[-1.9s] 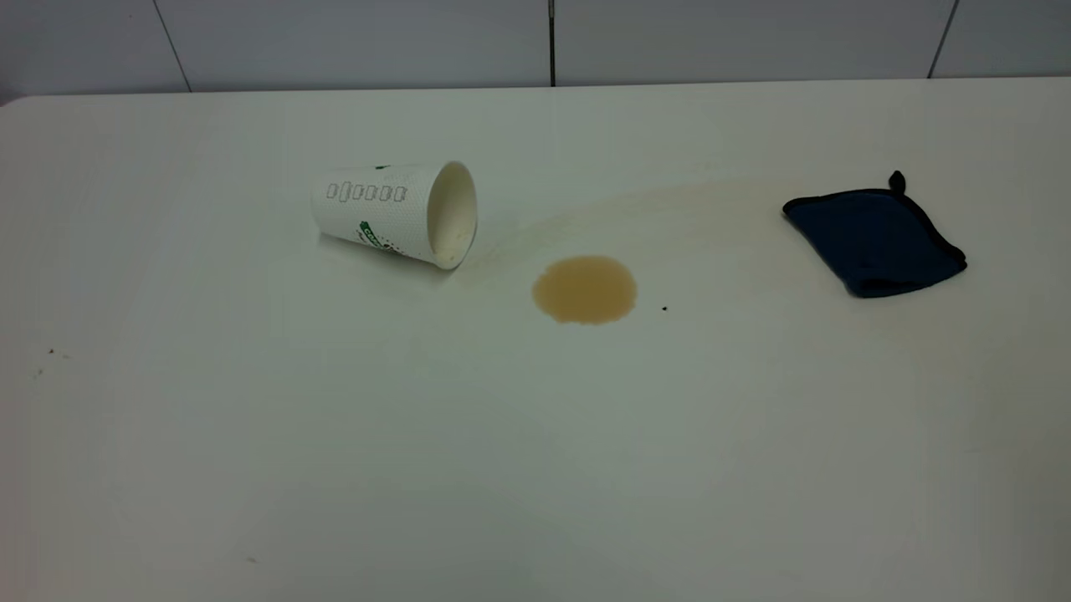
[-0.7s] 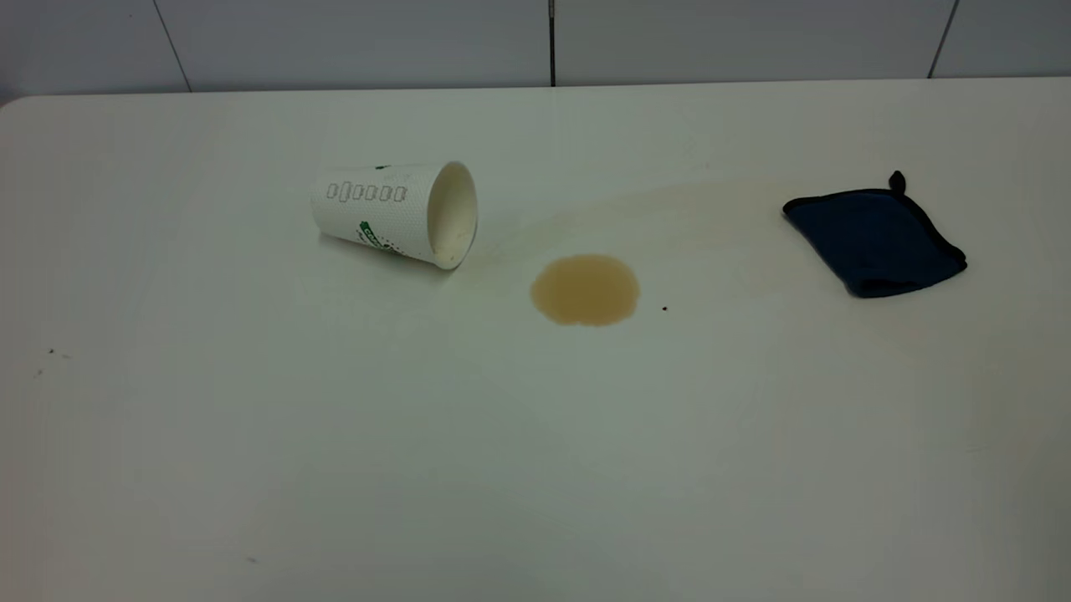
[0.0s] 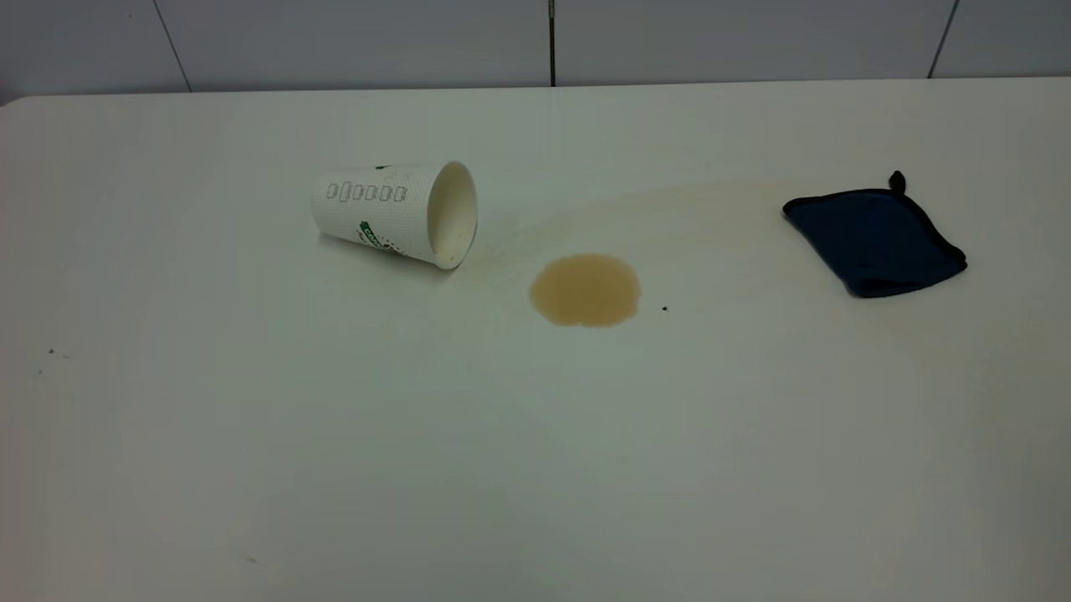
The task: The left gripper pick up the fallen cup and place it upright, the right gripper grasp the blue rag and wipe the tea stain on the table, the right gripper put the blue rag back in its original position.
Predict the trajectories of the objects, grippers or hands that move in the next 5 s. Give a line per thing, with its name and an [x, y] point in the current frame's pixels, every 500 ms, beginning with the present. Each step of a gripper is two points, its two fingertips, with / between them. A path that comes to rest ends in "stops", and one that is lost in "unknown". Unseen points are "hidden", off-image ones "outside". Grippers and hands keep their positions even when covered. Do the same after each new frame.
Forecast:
white paper cup: [395, 212] [395, 212] [395, 212] [395, 212] [395, 212] [395, 212] [393, 213] [387, 214] [368, 195] [400, 96] [426, 90]
robot's left gripper: outside outside outside outside outside/[195, 36] [349, 81]/[426, 144] [404, 123]/[463, 185] [367, 140]/[421, 196] [382, 149]/[390, 158] [365, 26]/[366, 27] [389, 40]/[389, 41]

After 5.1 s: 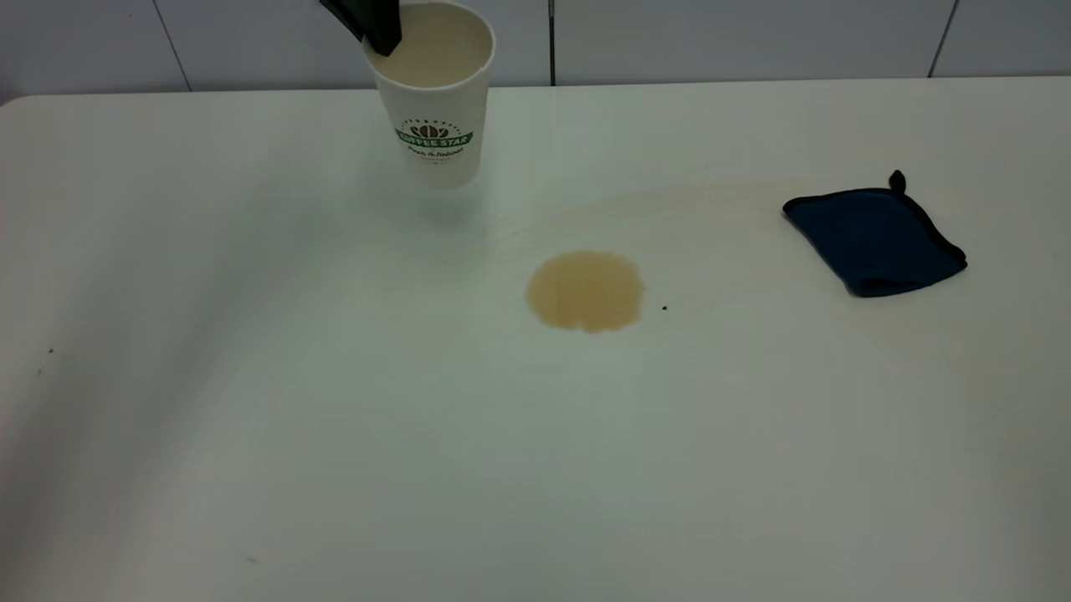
white paper cup: [430, 94] [436, 144] [434, 171] stops
robot's left gripper: [388, 45]/[389, 45] [396, 105]/[398, 105] [394, 129]/[408, 130] [318, 45]/[384, 60] outside outside outside outside outside outside outside

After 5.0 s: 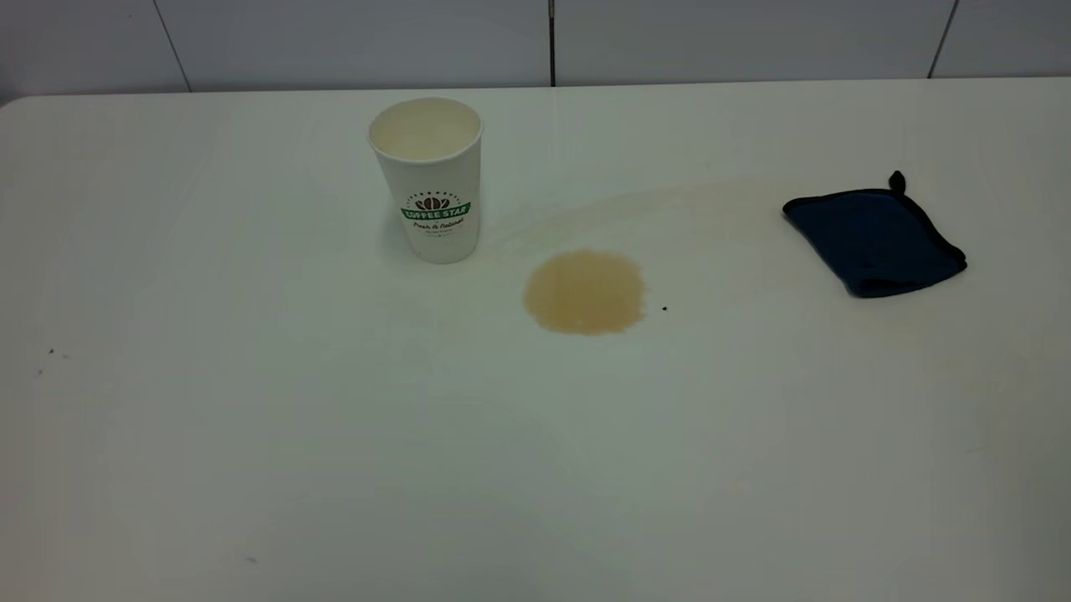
dark blue rag: [875, 239] [875, 239] [875, 239] [875, 239] [875, 239] [875, 239] [875, 239] [875, 239] [875, 239] [865, 240] [825, 252]
robot's right gripper: outside outside outside outside outside outside [890, 144]/[977, 141] [854, 218]/[933, 213] [846, 236]/[918, 228] [858, 259]/[912, 252] [837, 264]/[842, 263]

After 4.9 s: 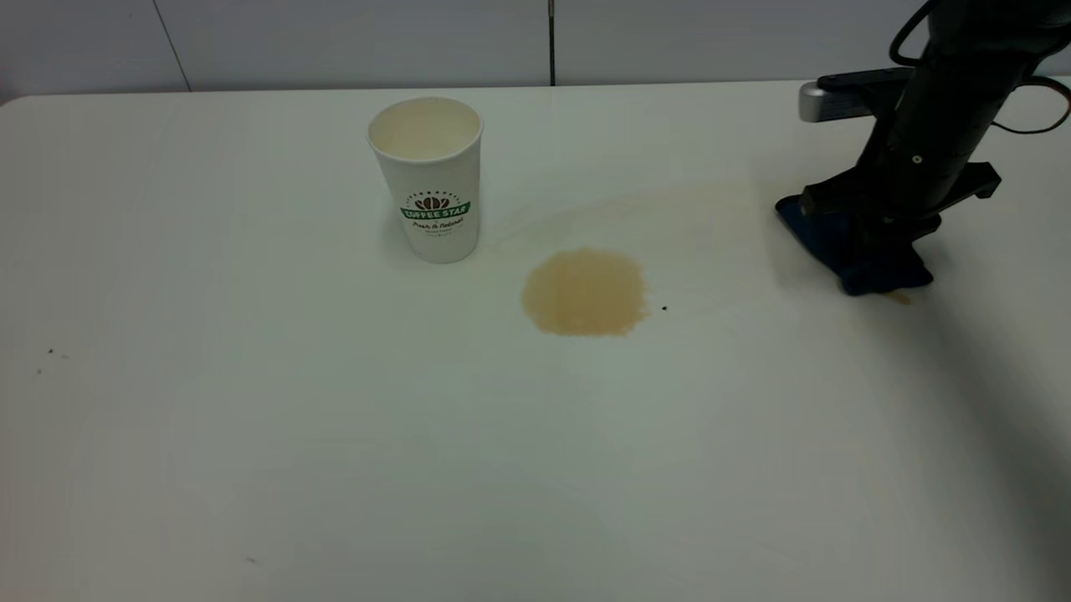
dark blue rag: [855, 241] [668, 312] [516, 360] [497, 325] [537, 269] [632, 252] [728, 234] [609, 277] [509, 333] [586, 280] [753, 224]
robot's right gripper: [854, 259]/[860, 258] [670, 316]/[676, 314] [517, 386]/[523, 383] [511, 338]/[517, 335] [562, 276]/[567, 274] [709, 224]/[714, 223] [815, 232]/[821, 232] [620, 299]/[626, 296] [474, 393]/[480, 389] [599, 264]/[604, 262] [809, 232]/[815, 231]

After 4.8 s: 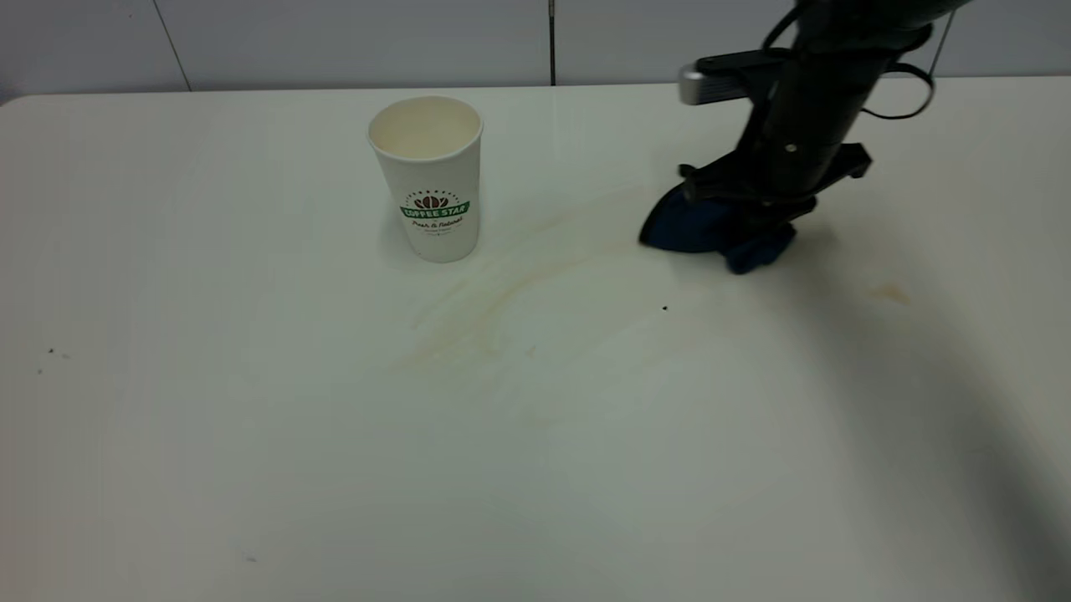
dark blue rag: [718, 224] [806, 224] stops
robot's right gripper: [732, 230]/[738, 229] [834, 233]/[844, 232] [812, 141]/[887, 135] outside outside outside outside outside outside outside outside

